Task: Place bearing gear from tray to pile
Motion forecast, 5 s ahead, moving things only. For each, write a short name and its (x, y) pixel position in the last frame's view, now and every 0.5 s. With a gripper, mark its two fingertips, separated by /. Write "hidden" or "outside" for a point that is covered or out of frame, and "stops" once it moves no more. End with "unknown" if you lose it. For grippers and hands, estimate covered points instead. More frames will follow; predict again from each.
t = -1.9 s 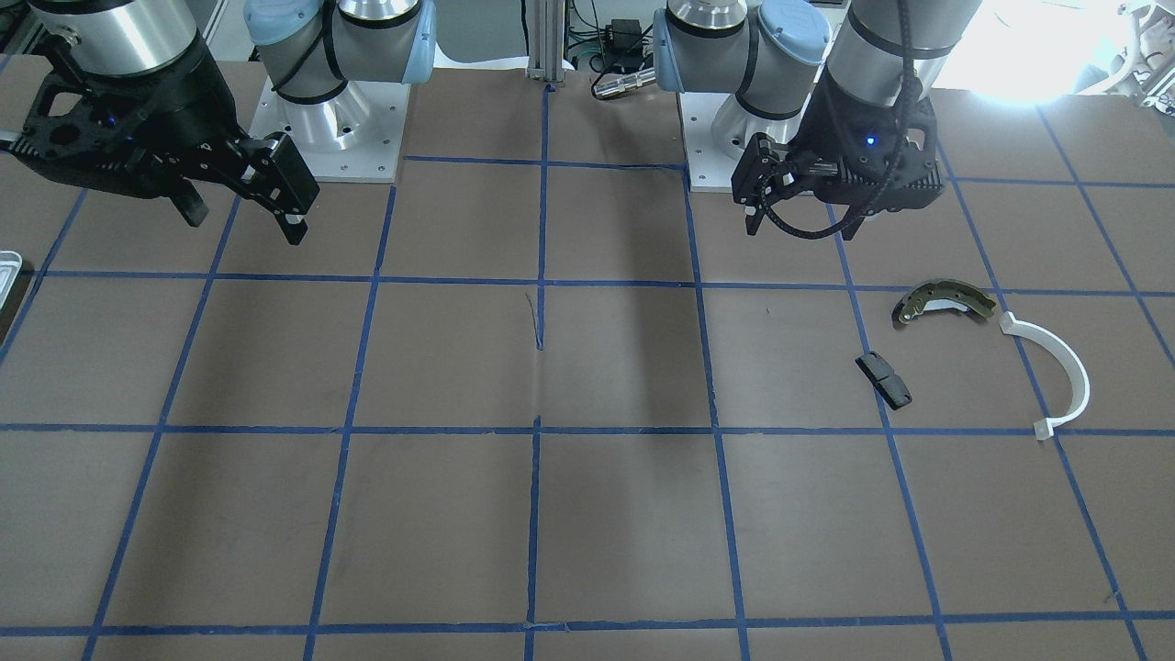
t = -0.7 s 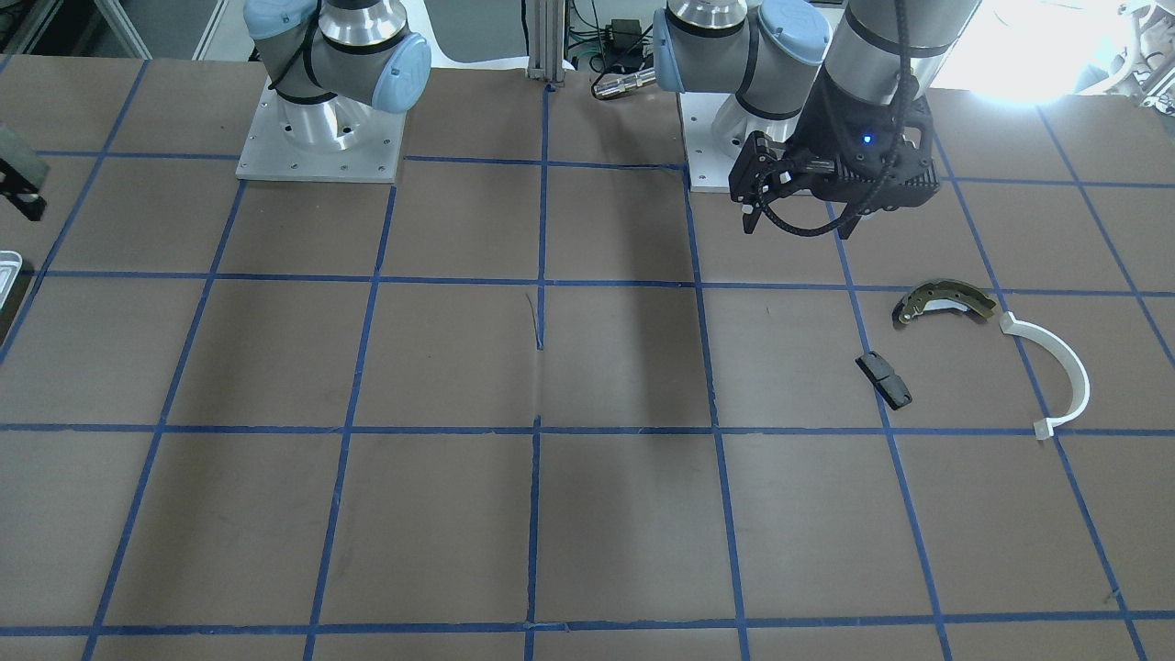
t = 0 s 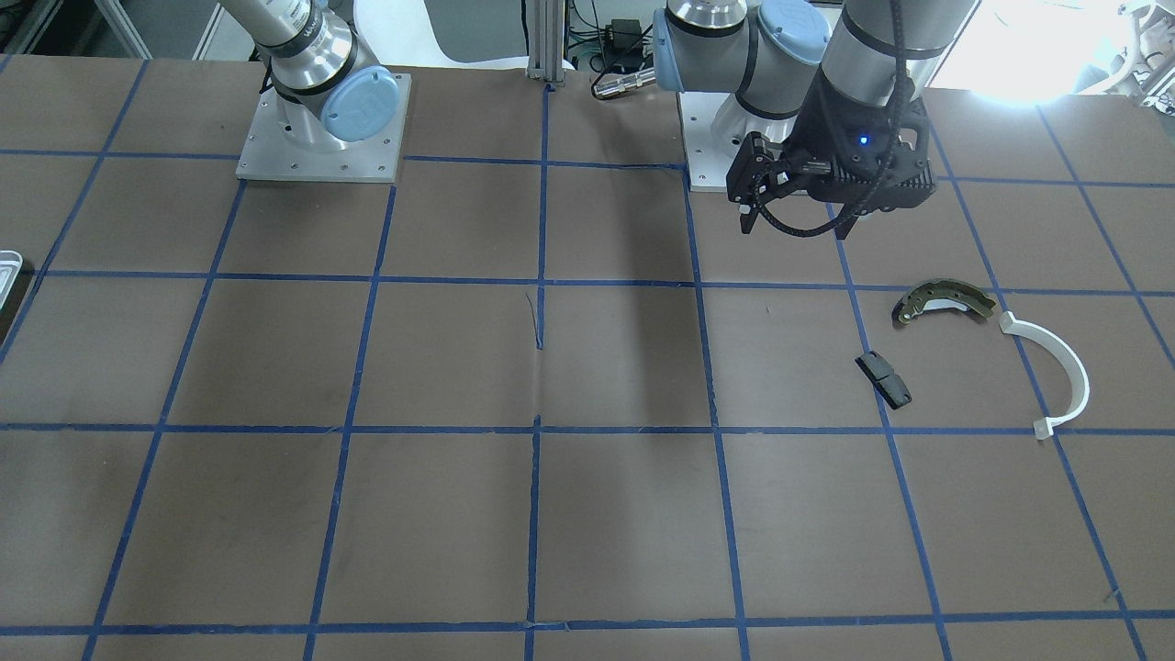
small black bearing gear: hidden hidden hidden hidden hidden hidden hidden (151, 332) (239, 357) (377, 396) (516, 435)
robot's right gripper: outside outside outside outside outside outside outside (178, 325)/(161, 323) (378, 389)/(363, 384) (510, 404)/(498, 396) (539, 426)/(523, 410)

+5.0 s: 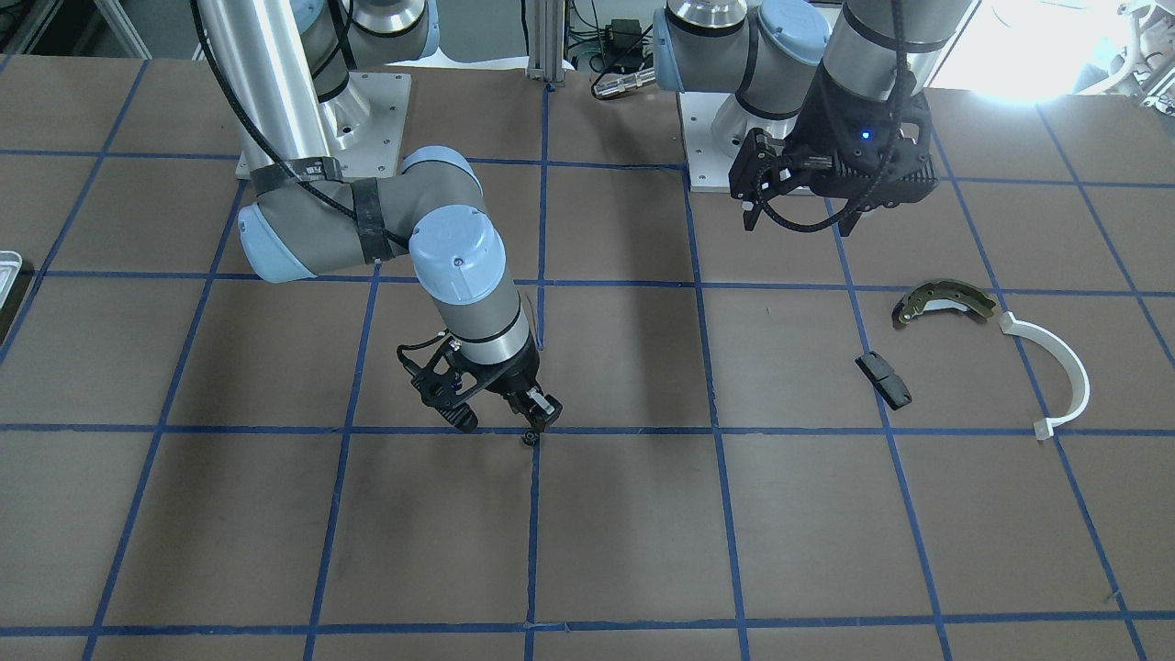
robot's left gripper: (836, 233)/(750, 227) (833, 244)/(748, 238) (733, 335)/(652, 328) (594, 384)/(519, 375) (571, 421)/(505, 418) (559, 430)/(502, 429) (546, 433)/(510, 432) (538, 439)/(521, 438) (638, 446)/(620, 446) (808, 432)/(790, 432) (921, 403)/(903, 401)
robot's right gripper: (539, 428)/(520, 410) (462, 434)/(410, 404) (266, 375)/(193, 366) (78, 319)/outside outside outside outside outside outside outside outside

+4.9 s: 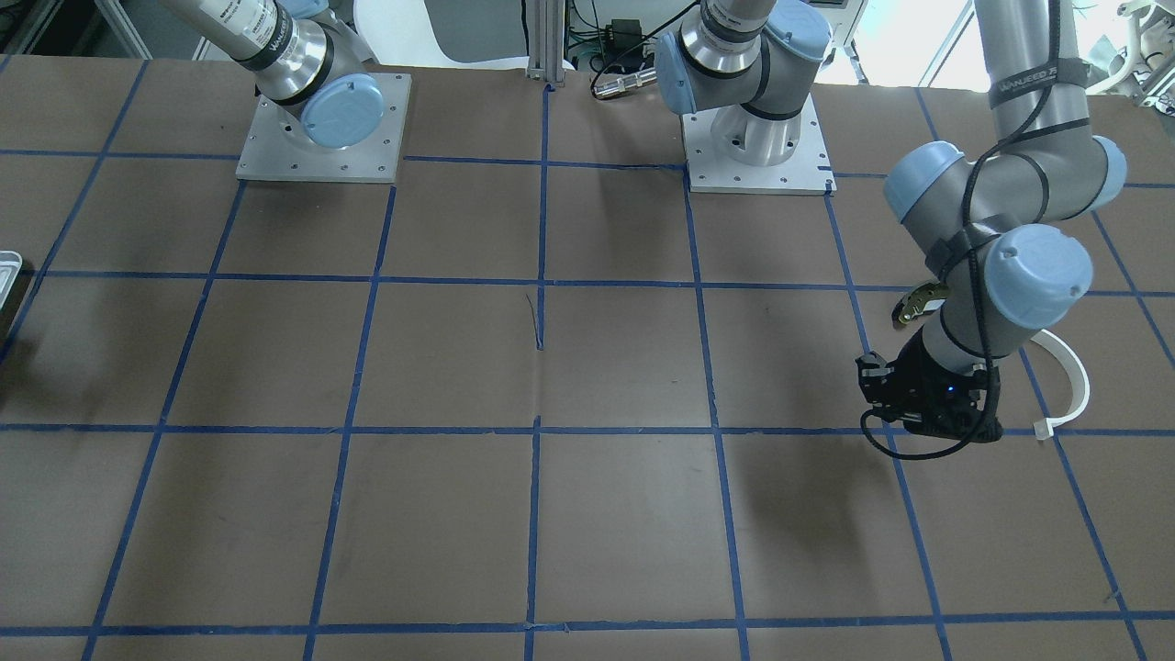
small black bearing gear: hidden hidden hidden hidden (123, 346) (296, 373) (468, 400) (492, 410) (515, 420) (532, 428) (532, 428)
robot's left gripper: (903, 410)/(886, 407) (958, 385)/(943, 382) (945, 379)/(926, 377) (969, 375)/(912, 370) (956, 359)/(894, 355) (917, 347)/(851, 348) (897, 343)/(831, 343) (892, 340)/(827, 341) (881, 341)/(815, 341) (764, 352)/(692, 348) (627, 367)/(557, 360)
robot's right gripper: outside outside outside outside (130, 337)/(113, 349) (309, 366)/(291, 374) (474, 396)/(457, 401) (536, 411)/(520, 413) (550, 414)/(493, 422) (460, 392)/(377, 402) (336, 274)/(234, 275)

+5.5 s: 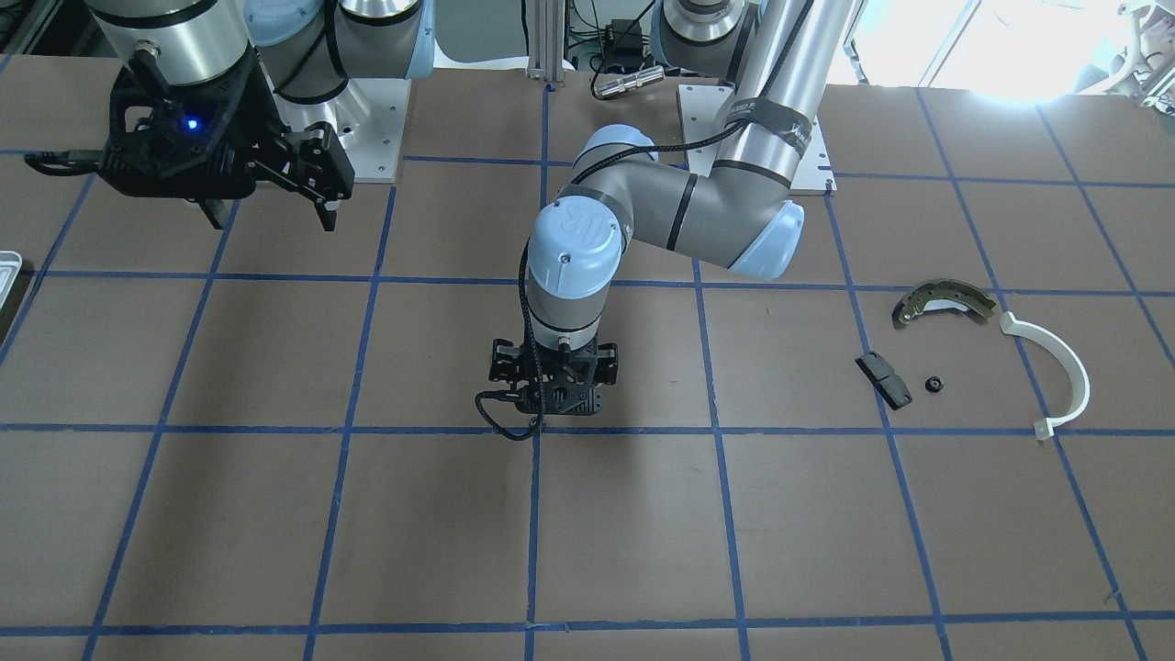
robot's left gripper: (582, 391)/(516, 389) (570, 407)/(507, 408) (560, 429)/(500, 431) (562, 424)/(508, 426) (550, 423)/(531, 424) (594, 427)/(577, 428) (799, 408)/(780, 406) (965, 381)/(946, 377) (992, 401)/(976, 396) (973, 407)/(957, 402) (967, 401)/(952, 396)

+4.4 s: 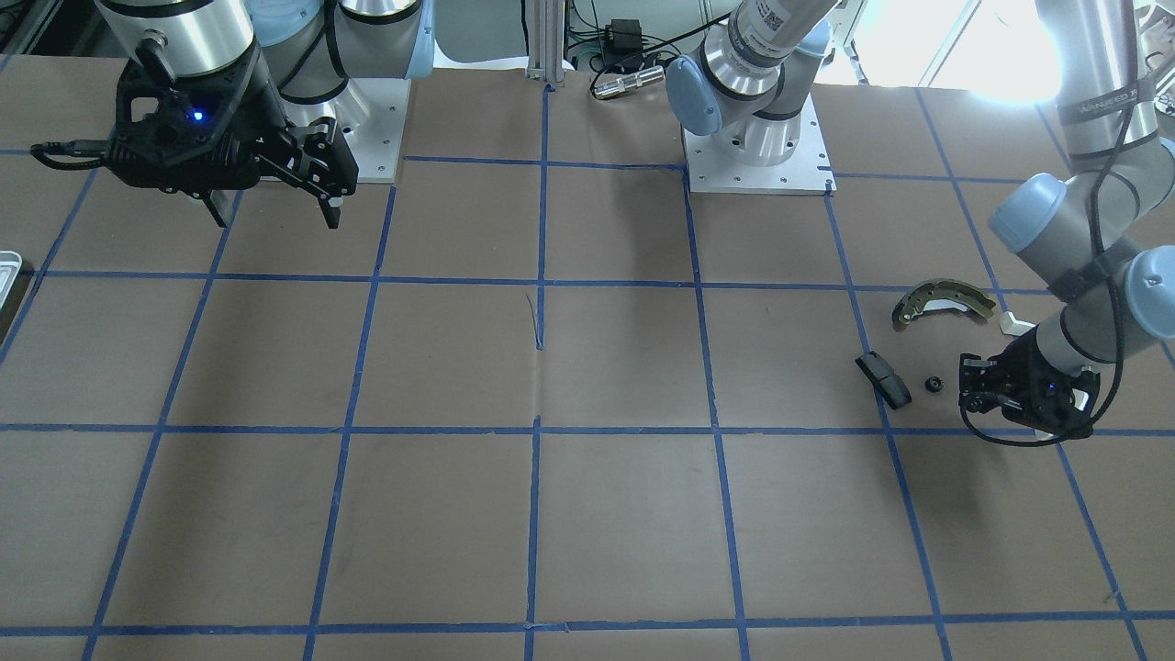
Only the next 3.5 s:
robot's left gripper: (976, 407)/(960, 402) (968, 404)/(952, 399) (973, 397)/(951, 391) (981, 392)/(947, 384) (930, 388)/(866, 372) (864, 318)/(781, 310) (828, 251)/(739, 243) (833, 235)/(744, 226)

